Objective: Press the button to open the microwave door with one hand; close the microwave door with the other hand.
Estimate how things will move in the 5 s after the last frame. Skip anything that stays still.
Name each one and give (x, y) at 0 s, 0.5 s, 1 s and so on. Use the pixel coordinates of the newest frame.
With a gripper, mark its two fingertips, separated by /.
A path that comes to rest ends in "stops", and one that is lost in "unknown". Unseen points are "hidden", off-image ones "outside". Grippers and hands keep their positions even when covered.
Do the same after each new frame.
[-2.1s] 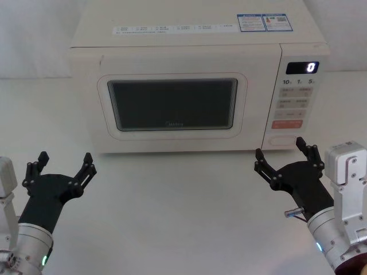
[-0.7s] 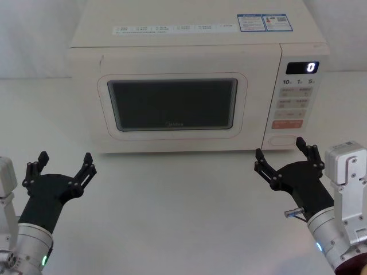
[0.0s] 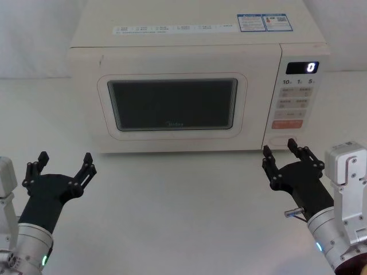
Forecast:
right gripper: (266, 147)/(291, 140) (276, 147)/(283, 144) (278, 147)/(283, 145) (280, 145)/(285, 144) (292, 142)/(296, 141) (295, 139)/(299, 138) (284, 142)/(288, 140) (283, 143)/(287, 142) (285, 141)/(289, 140) stops

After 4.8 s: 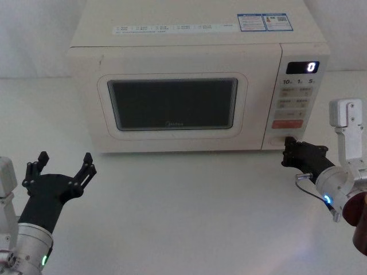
white microwave door: (175, 96) (175, 96) (175, 96) (175, 96) (175, 96) (178, 122) (140, 166) (122, 167) (103, 167) (96, 167) (96, 167)
right gripper: (287, 138)/(291, 137) (282, 139)/(286, 138) (282, 138)/(286, 137) (281, 137)/(285, 137) (279, 136)/(284, 136) (277, 136)/(282, 136) (279, 137)/(284, 136) (291, 133)/(296, 133) (303, 130)/(308, 129) (312, 126)/(317, 125) (319, 122)/(325, 121)

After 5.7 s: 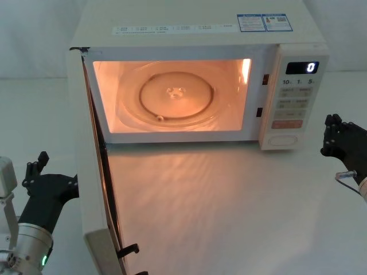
left gripper: (44, 154)/(88, 155) (44, 154)/(88, 155) (44, 154)/(88, 155) (44, 154)/(88, 155) (46, 153)/(86, 155) (53, 153)/(78, 155) (61, 155)/(69, 156) (63, 155)/(67, 156) (63, 155)/(67, 156) (62, 150)/(67, 152) (61, 144)/(66, 148)
right gripper: (329, 116)/(335, 115) (320, 117)/(343, 113) (312, 118)/(350, 112) stops

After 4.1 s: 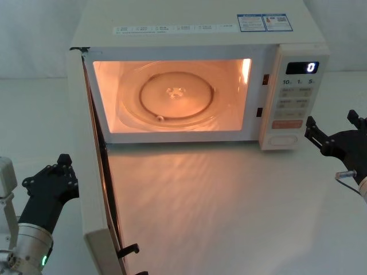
white microwave door: (96, 167) (96, 167) (96, 167) (96, 167) (129, 167) (166, 138) (176, 122) (178, 109) (178, 107) (177, 104) (177, 100)
left gripper: (63, 155)/(67, 156) (62, 149)/(67, 152) (61, 142)/(66, 147) (61, 136)/(65, 143) (99, 130)/(104, 139) (157, 113)/(160, 121) (190, 99)/(193, 106) (216, 87)/(218, 92) (229, 79)/(232, 85) (238, 74)/(241, 79) (240, 70)/(243, 75)

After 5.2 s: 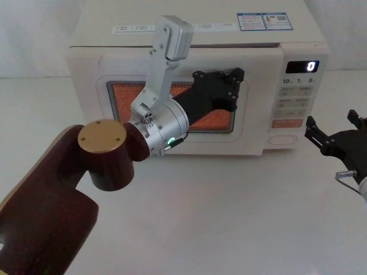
left gripper: (239, 69)/(242, 74) (236, 62)/(239, 67) (251, 65)/(254, 70) (178, 68)/(183, 70) (103, 65)/(108, 66) (47, 98)/(51, 98) (42, 117)/(46, 117) (54, 132)/(58, 133) (58, 139)/(63, 140) (56, 142)/(61, 142) (50, 139)/(69, 140)

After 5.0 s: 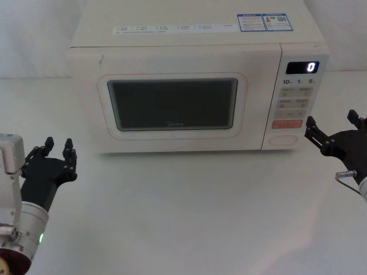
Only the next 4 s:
left gripper: (50, 139)/(69, 140) (41, 137)/(79, 141) (37, 138)/(81, 142) stops

